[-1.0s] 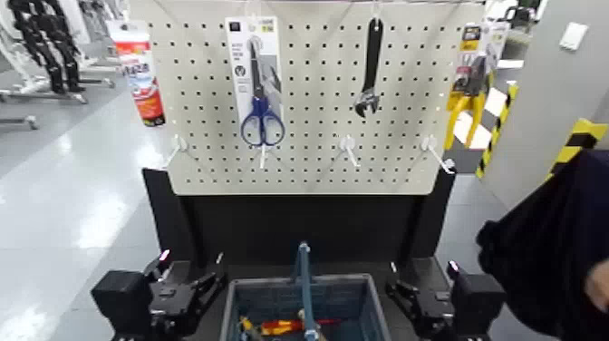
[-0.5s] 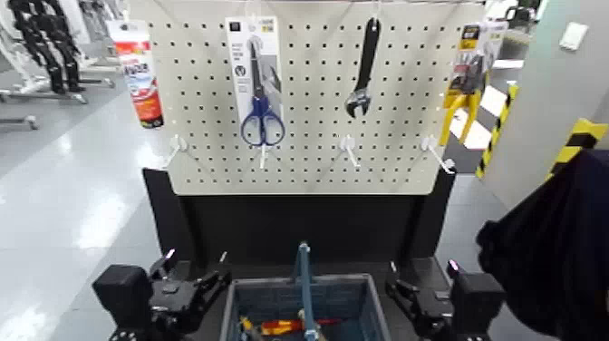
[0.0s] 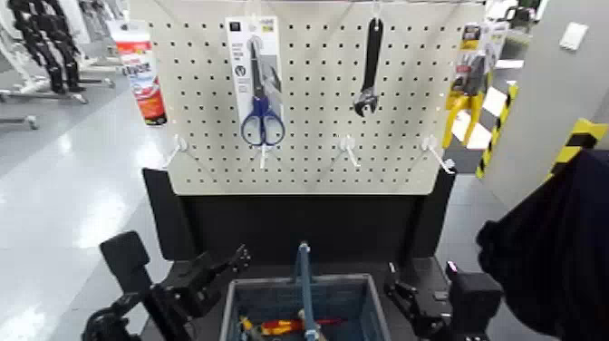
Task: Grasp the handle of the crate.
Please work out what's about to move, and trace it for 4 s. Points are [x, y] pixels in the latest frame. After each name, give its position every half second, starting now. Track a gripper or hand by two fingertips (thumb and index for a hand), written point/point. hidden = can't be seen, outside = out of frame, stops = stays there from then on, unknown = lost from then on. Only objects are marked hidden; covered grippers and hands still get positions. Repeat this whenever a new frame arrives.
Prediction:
blue-gray tool crate with handle: [305, 312] [305, 312] [305, 312] [305, 312] [305, 312] [306, 312] [310, 310] [317, 305] [324, 300]
human hand: outside outside outside outside outside outside [591, 296]/[602, 313] [566, 295]/[578, 311] [540, 293]/[554, 310]
robot's left gripper: [208, 258]/[244, 251] [243, 278]/[263, 259] [276, 288]/[283, 262] [297, 297]/[299, 267] [309, 288]/[309, 275] [310, 284]/[310, 282] [314, 281]/[314, 279] [323, 279]/[323, 276] [329, 269]/[329, 266]

